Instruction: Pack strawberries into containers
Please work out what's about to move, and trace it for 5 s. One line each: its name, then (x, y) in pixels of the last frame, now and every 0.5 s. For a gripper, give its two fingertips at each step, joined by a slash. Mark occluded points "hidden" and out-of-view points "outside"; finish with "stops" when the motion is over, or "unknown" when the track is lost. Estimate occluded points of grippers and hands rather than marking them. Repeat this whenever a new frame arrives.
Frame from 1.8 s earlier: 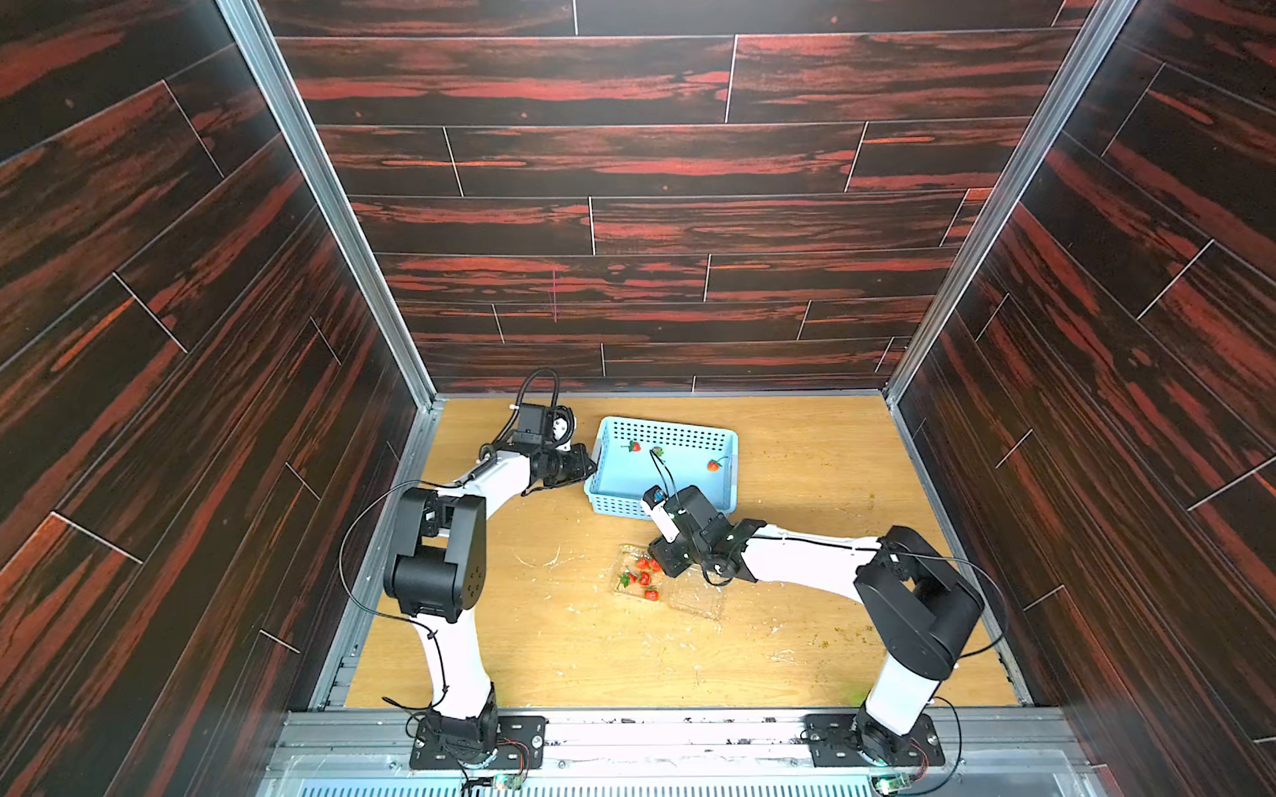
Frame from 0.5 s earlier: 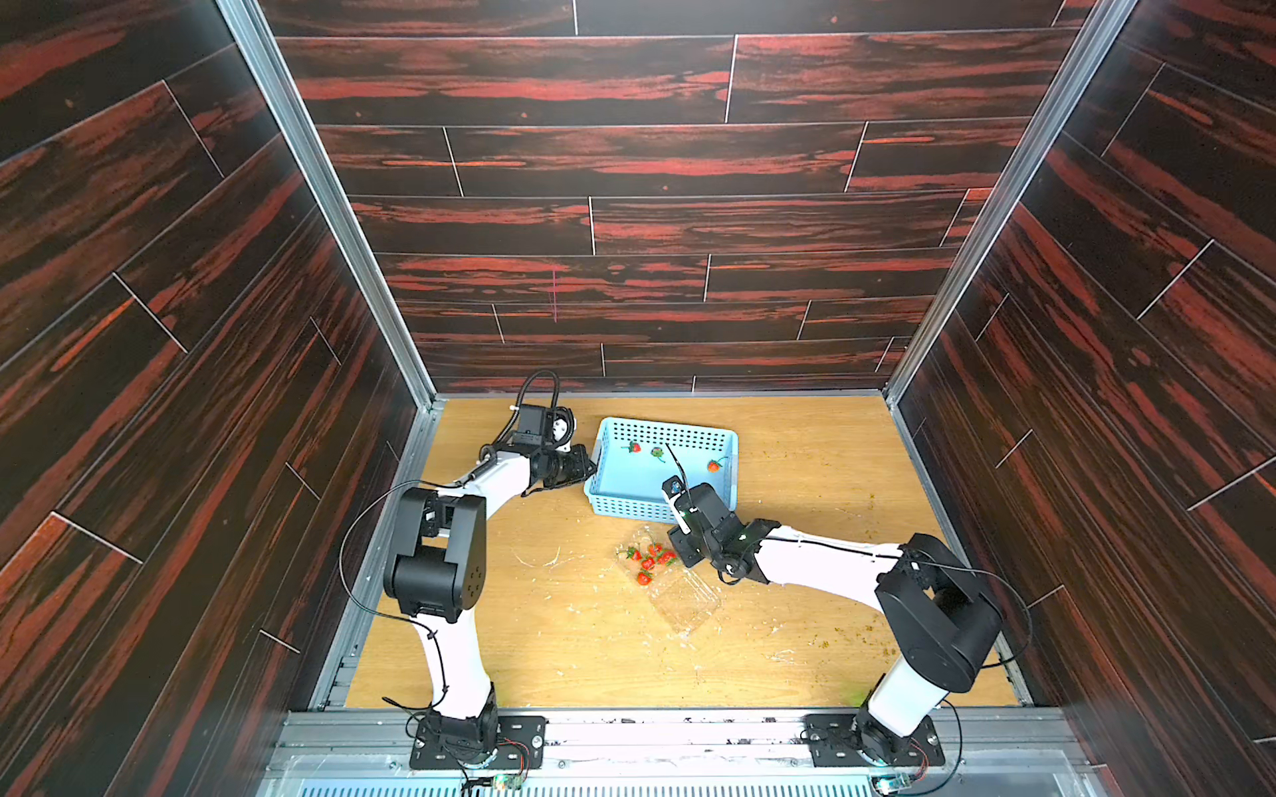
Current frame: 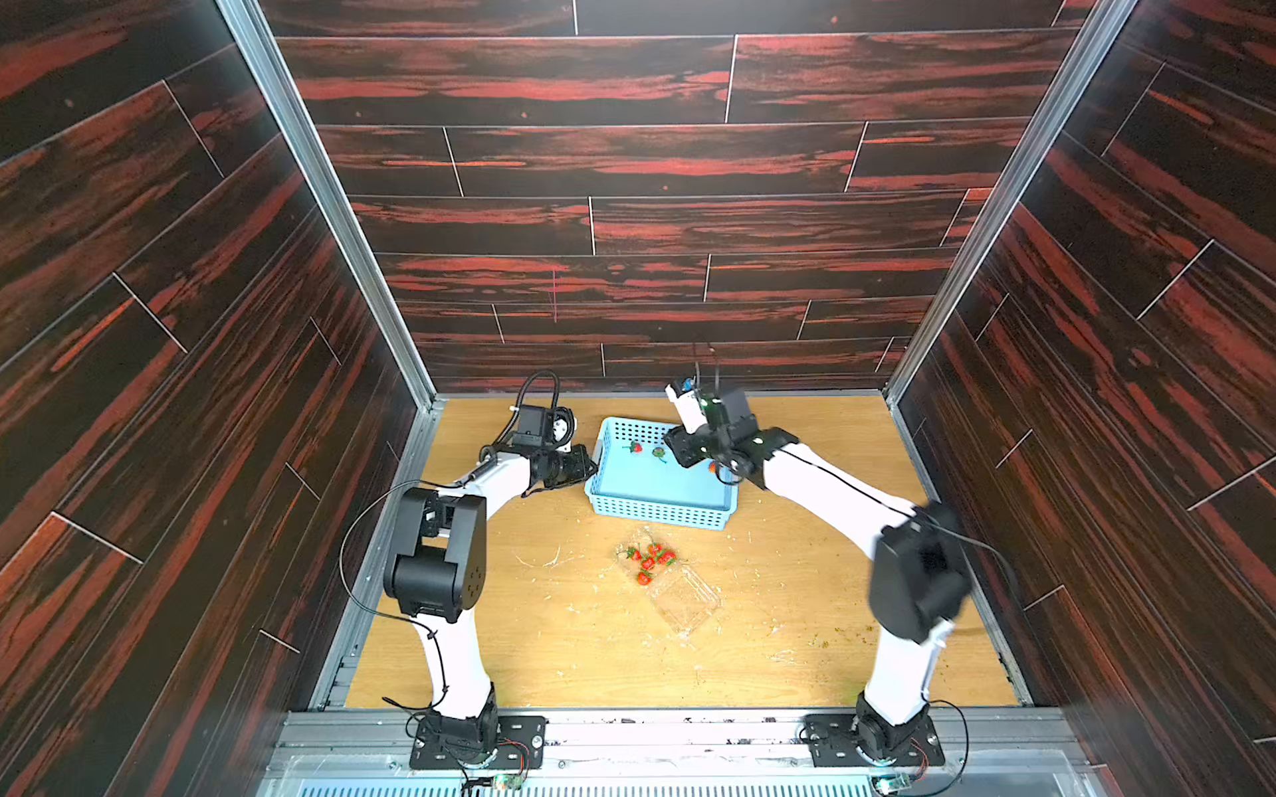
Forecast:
red strawberry: (656, 452) (658, 452) hidden hidden (656, 449) (647, 483) (630, 543) stops
robot's right gripper: (664, 440)/(682, 430) (658, 462)/(672, 455) (654, 458)/(665, 453) (653, 457)/(661, 453) (664, 460)/(664, 460) (646, 489)/(646, 489) (635, 559)/(642, 550) (638, 539)/(648, 527) (645, 438)/(658, 431) (624, 444)/(638, 434) (620, 453)/(633, 441)

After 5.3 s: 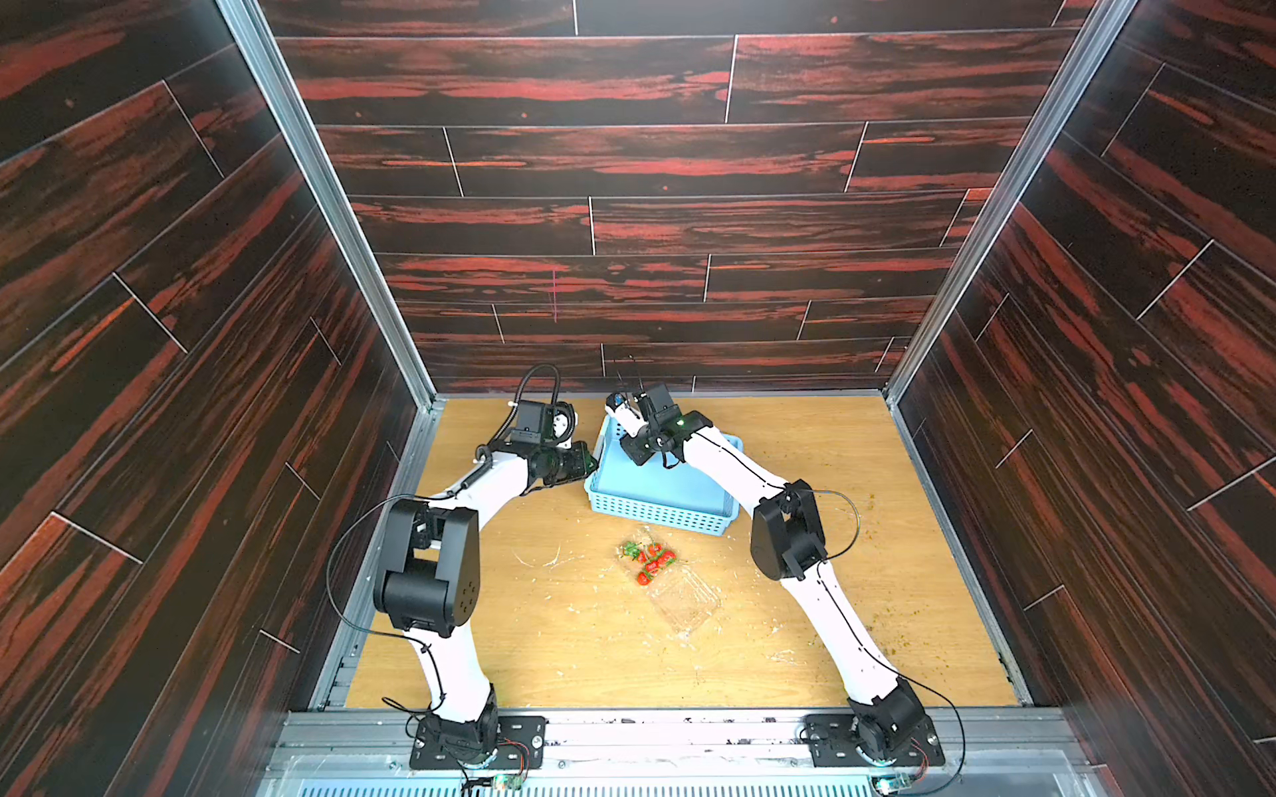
red strawberry: hidden hidden hidden (656, 456) hidden hidden (657, 447) (653, 469) (642, 534) (638, 558) (638, 558)
robot's right gripper: (624, 446)/(634, 436) (637, 455)/(639, 453) (638, 440)/(648, 432) (656, 455)/(667, 448) (653, 471)/(665, 463) (654, 463)/(662, 458) (661, 461)/(661, 461) (662, 449)/(662, 449) (650, 545)/(650, 545) (645, 560)/(652, 550) (674, 476)/(685, 468)

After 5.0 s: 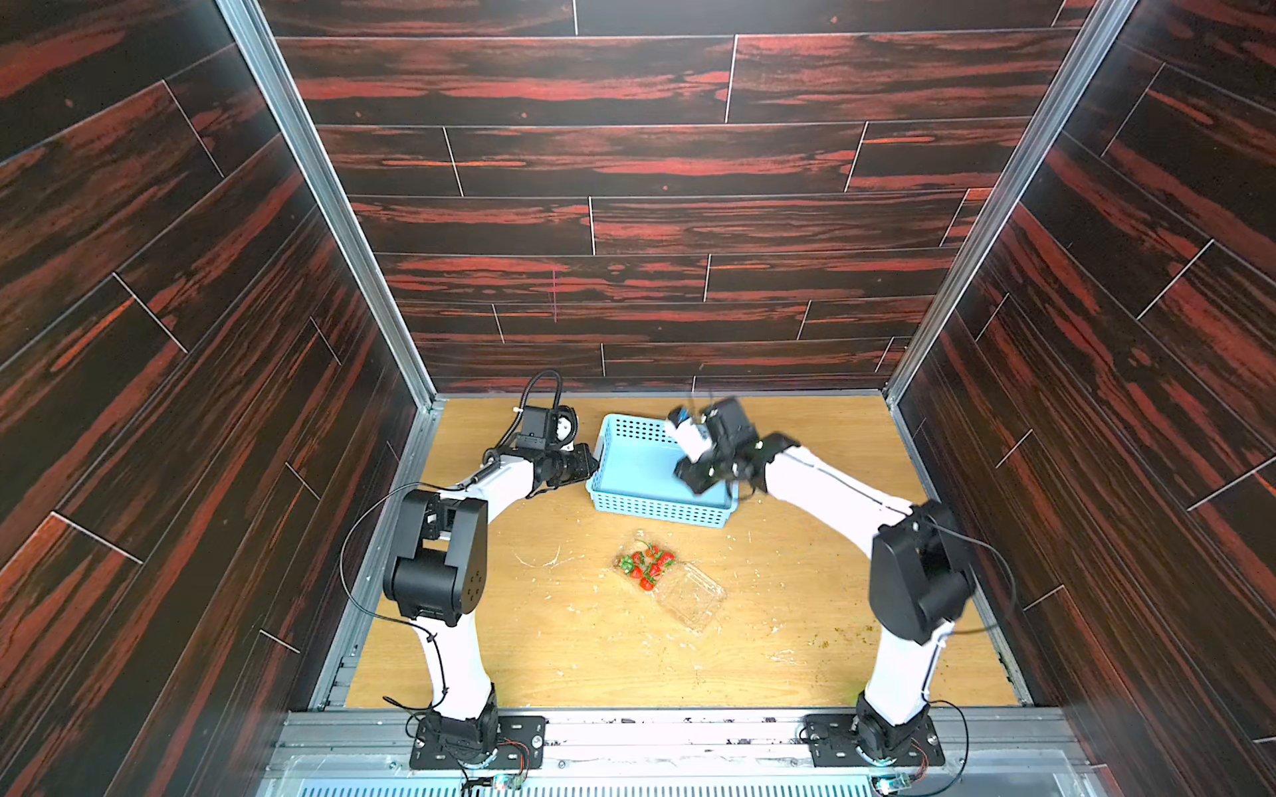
red strawberry: hidden hidden hidden hidden (696, 484) (696, 480) hidden hidden hidden hidden (645, 529)
robot's right gripper: (674, 476)/(685, 468) (691, 473)/(706, 463) (696, 475)/(721, 460) (693, 476)/(719, 463) (676, 486)/(701, 476) (677, 476)/(702, 463) (684, 490)/(704, 475) (687, 493)/(700, 483) (688, 480)/(695, 475) (685, 449)/(692, 444) (641, 538)/(646, 531)

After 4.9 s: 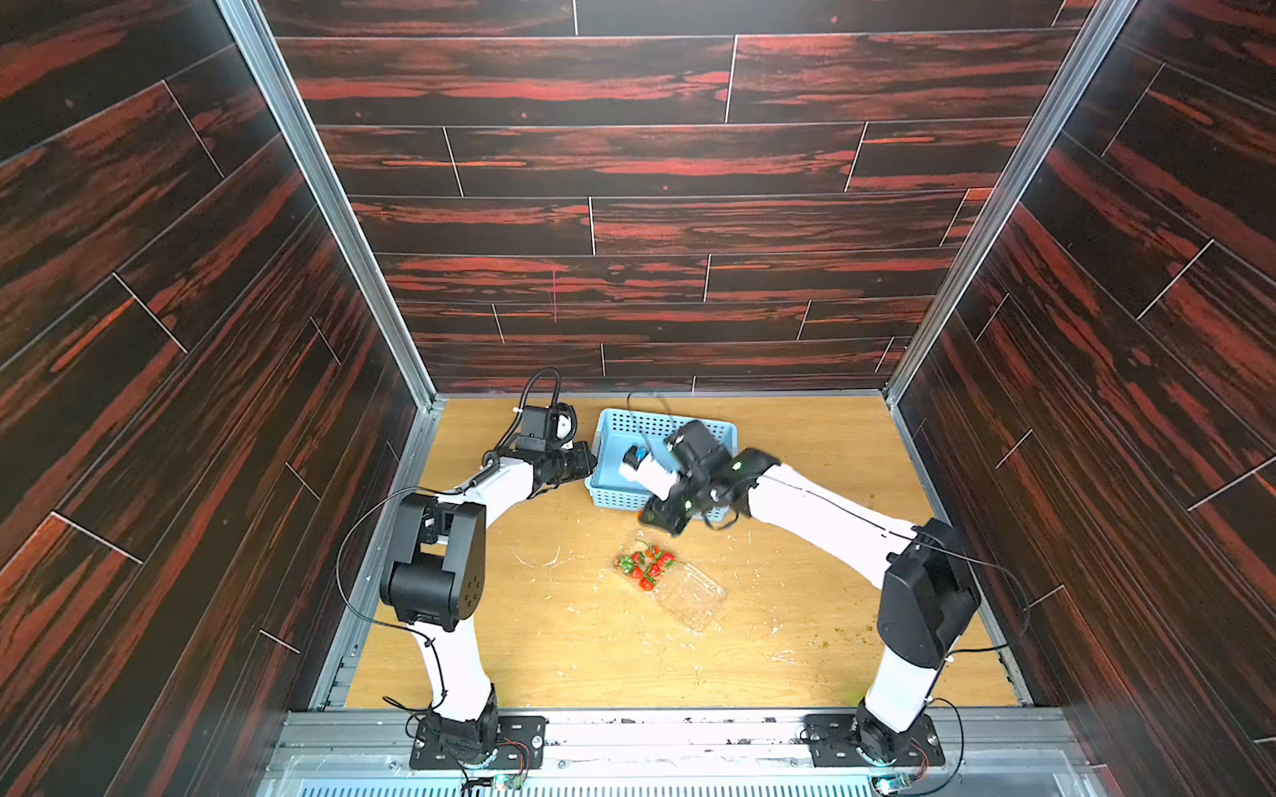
red strawberry: (646, 520) (640, 566) (640, 572) (640, 572) (640, 572) (638, 572) (635, 571) (633, 570) (631, 569) stops
robot's left gripper: (591, 462)/(595, 461) (586, 461)/(595, 458) (573, 464)/(589, 460) (585, 501)/(600, 498) (604, 527)/(619, 524) (608, 537)/(622, 535) (612, 535)/(627, 533) (616, 535)/(629, 532) (619, 533)/(633, 531) (622, 529)/(635, 526) (609, 537)/(622, 534)
robot's right gripper: (641, 520)/(647, 513) (637, 567)/(643, 559) (640, 564)/(652, 549) (699, 571)/(715, 564) (721, 596)/(738, 599) (709, 594)/(724, 598) (705, 587)/(718, 591) (692, 569)/(704, 572) (664, 539)/(674, 541) (644, 522)/(653, 522) (688, 557)/(702, 559)

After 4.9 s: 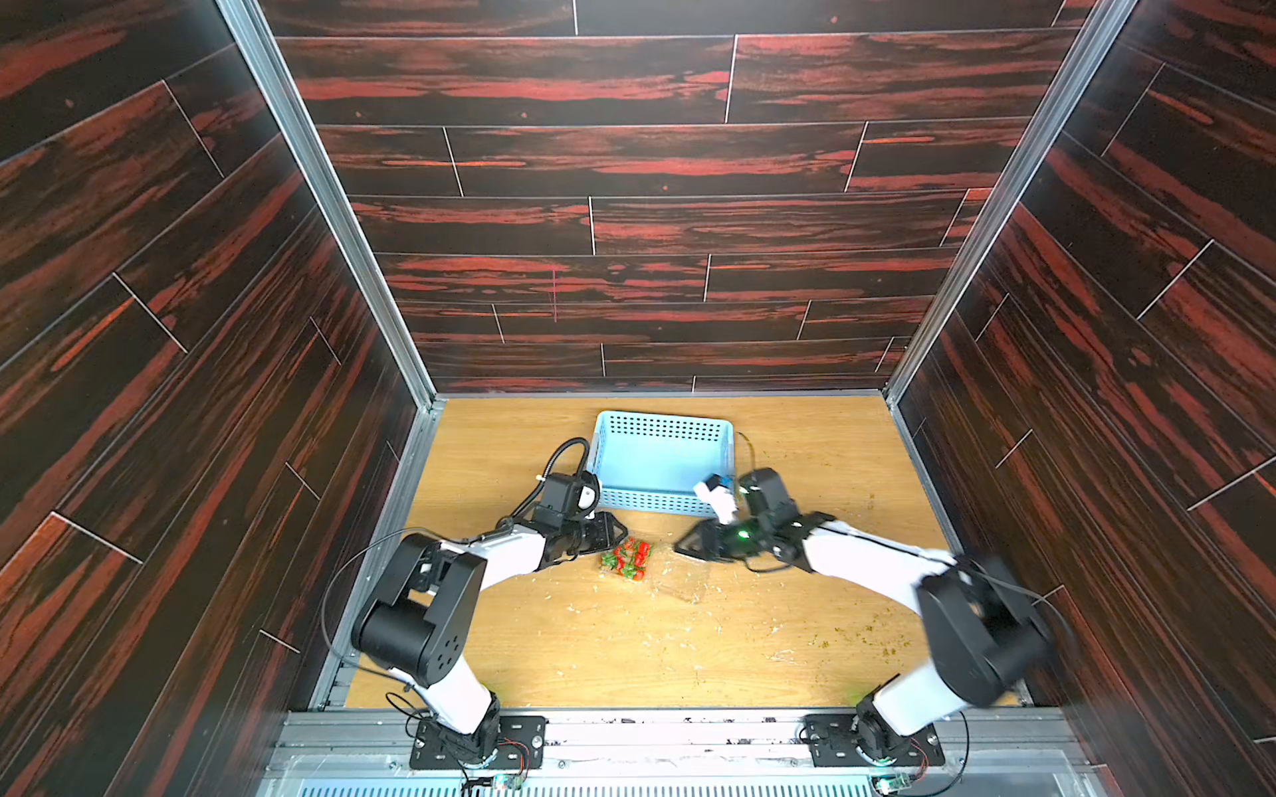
robot's right gripper: (673, 549)/(685, 550) (704, 590)/(721, 594) (690, 575)/(705, 580) (686, 560)/(698, 565) (691, 568)/(703, 573) stops

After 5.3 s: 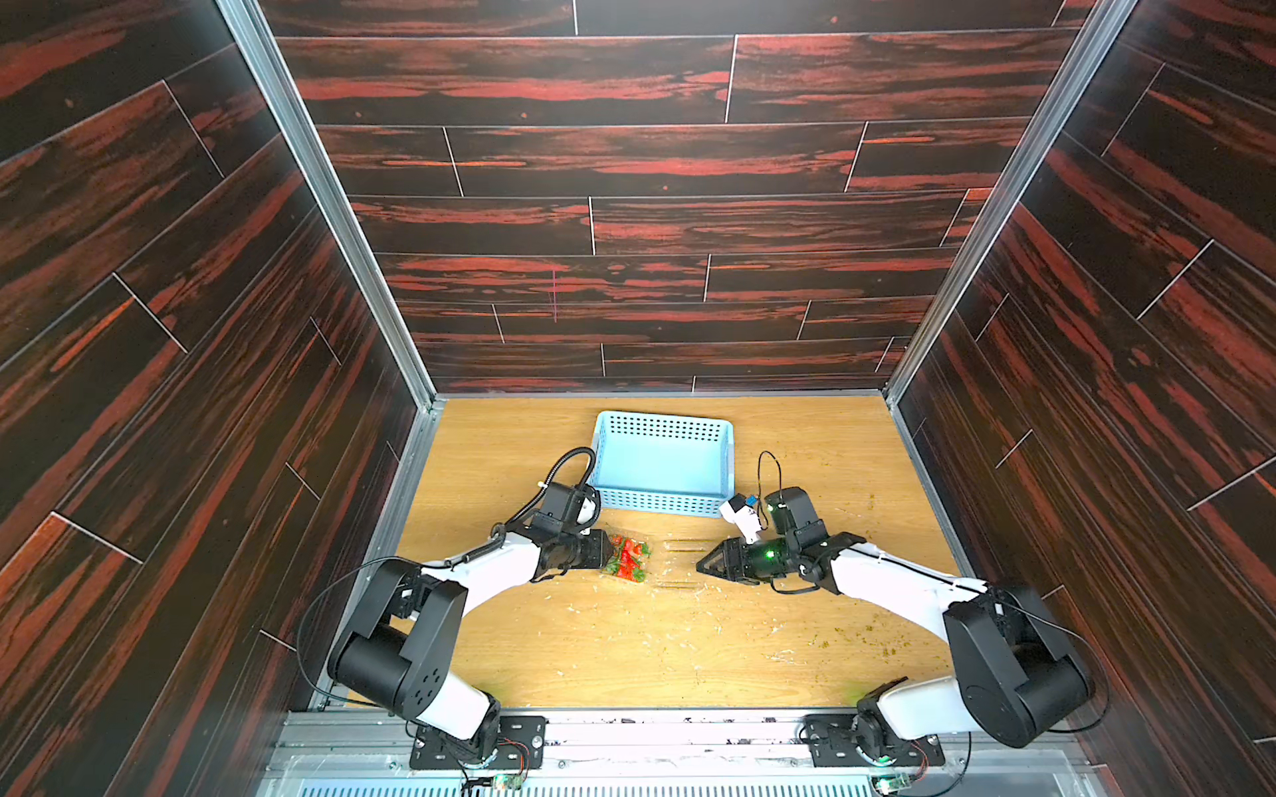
clear plastic clamshell container: (654, 562) (656, 564) (656, 564) (655, 564) (652, 562) (652, 560) (640, 555) stops
robot's right gripper: (697, 568)/(709, 571) (686, 543)/(697, 544) (703, 556)/(718, 560) (693, 577)/(714, 586) (685, 573)/(705, 582) (687, 564)/(706, 572) (664, 539)/(680, 544) (633, 522)/(648, 525) (620, 526)/(635, 529) (611, 544)/(628, 546) (611, 547)/(627, 549)

